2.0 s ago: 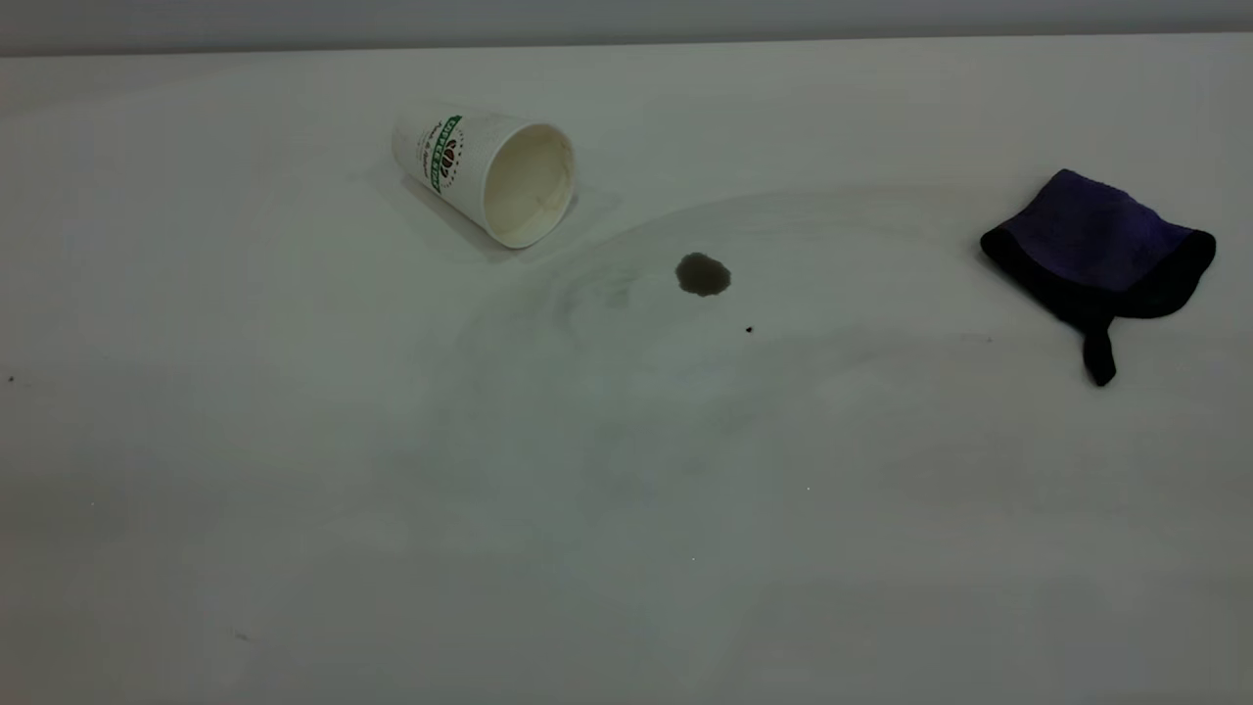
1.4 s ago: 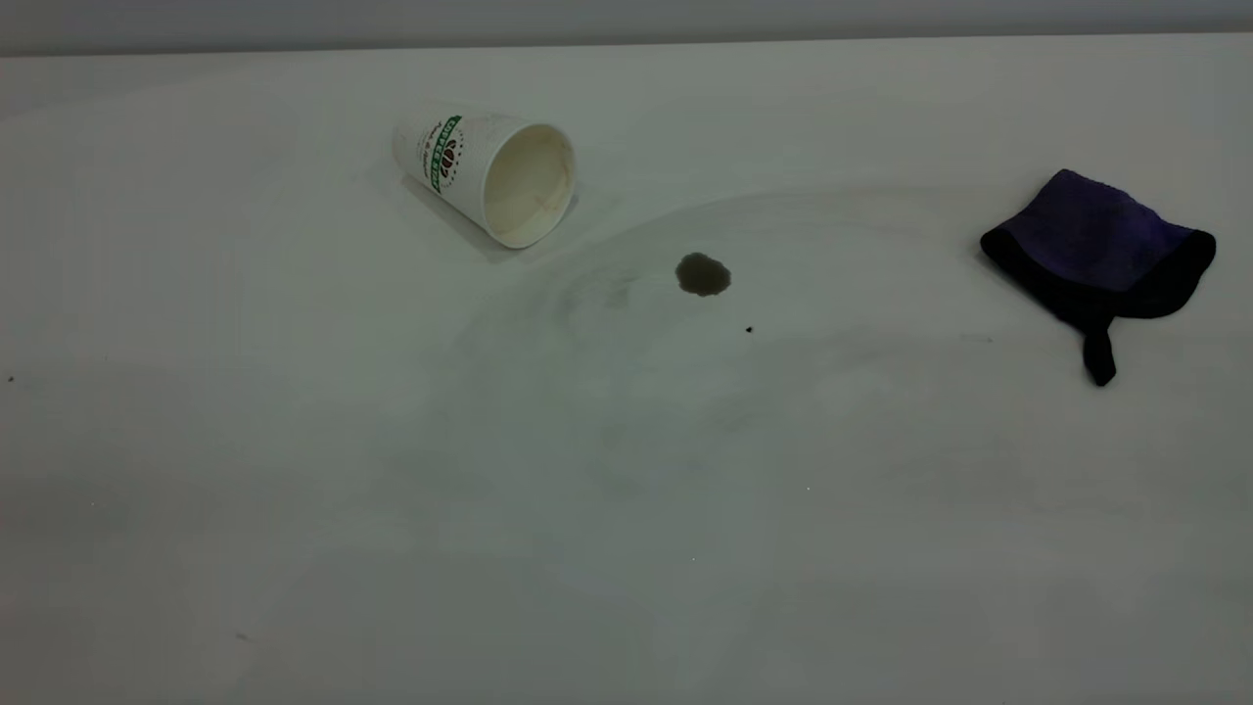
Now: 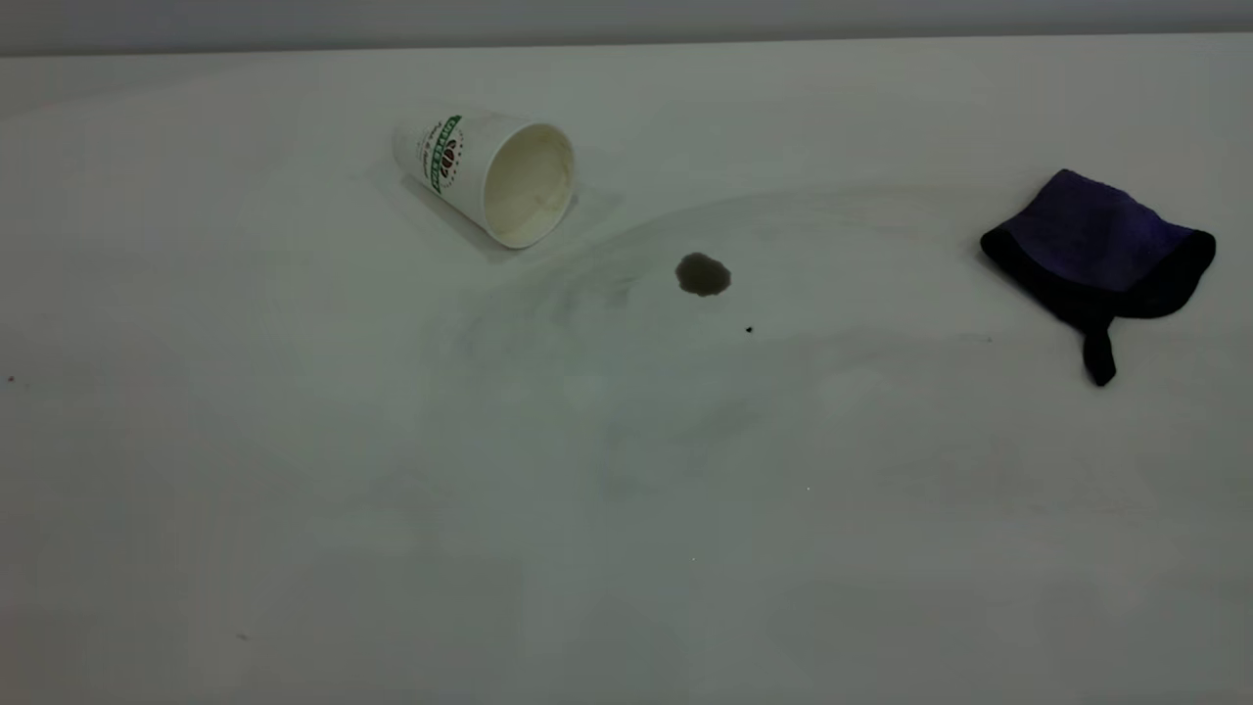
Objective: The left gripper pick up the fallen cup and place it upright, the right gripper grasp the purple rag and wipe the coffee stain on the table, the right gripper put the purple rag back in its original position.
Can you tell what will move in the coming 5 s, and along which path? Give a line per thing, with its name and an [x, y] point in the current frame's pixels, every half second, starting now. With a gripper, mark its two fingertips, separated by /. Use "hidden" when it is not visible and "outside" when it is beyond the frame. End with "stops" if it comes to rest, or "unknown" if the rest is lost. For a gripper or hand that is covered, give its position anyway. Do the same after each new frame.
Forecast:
white paper cup: [488, 176] [488, 176] [488, 176] [488, 176] [486, 175] [470, 160] [445, 94] [442, 72] [467, 116] [482, 141] [482, 141]
robot's left gripper: outside outside outside/[329, 9] [430, 58]/[510, 135] [492, 78]/[553, 151] [469, 98]/[490, 130] outside [423, 38]/[424, 38] [440, 117]/[443, 117] [398, 69]/[475, 73] outside

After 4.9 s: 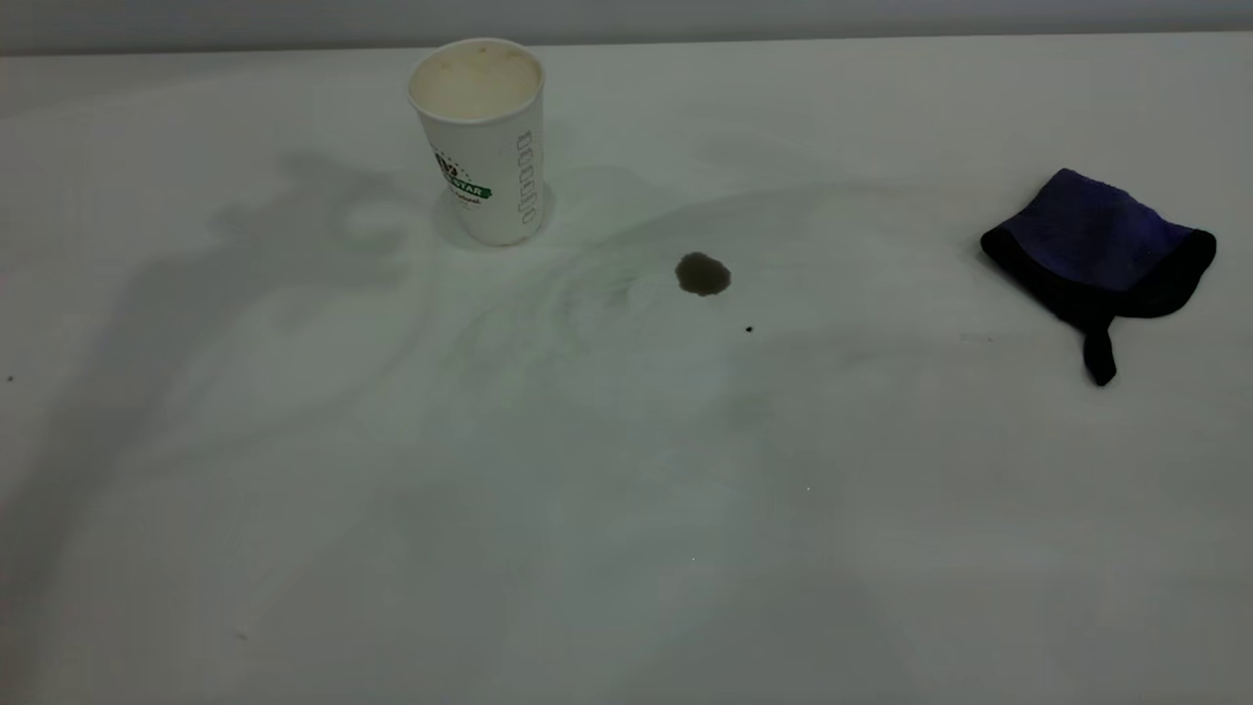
robot's right gripper: outside outside outside outside outside outside outside outside outside outside [1207, 124]/outside

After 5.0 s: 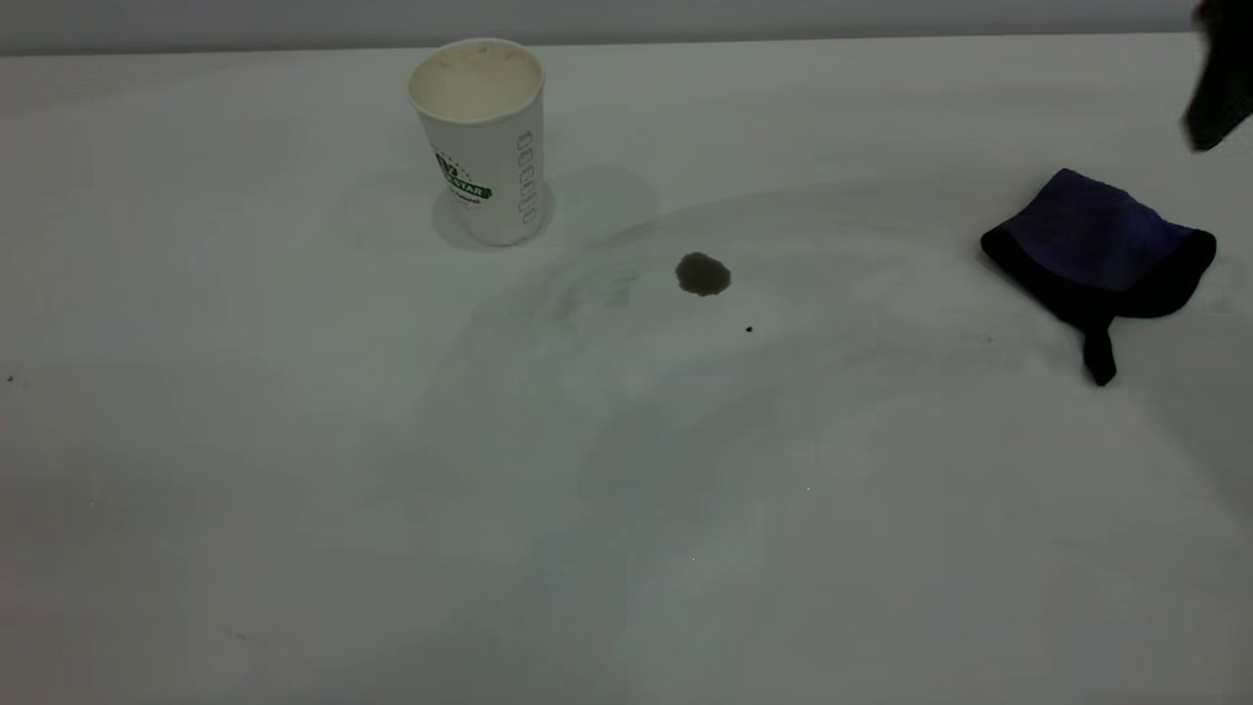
purple rag with black trim: [1098, 257] [1099, 257] [1100, 258] [969, 253] [797, 245] [658, 304] [677, 295] [873, 276] [1106, 266] stops
robot's right gripper: [1207, 124]/outside [1086, 197]/[1187, 188] [1054, 224]/[1127, 217] [1058, 222]/[1069, 221] [804, 166]/[814, 163] [608, 241]/[619, 237] [650, 267]/[660, 264] [885, 225]/[896, 224] [1083, 218]/[1132, 216] outside outside

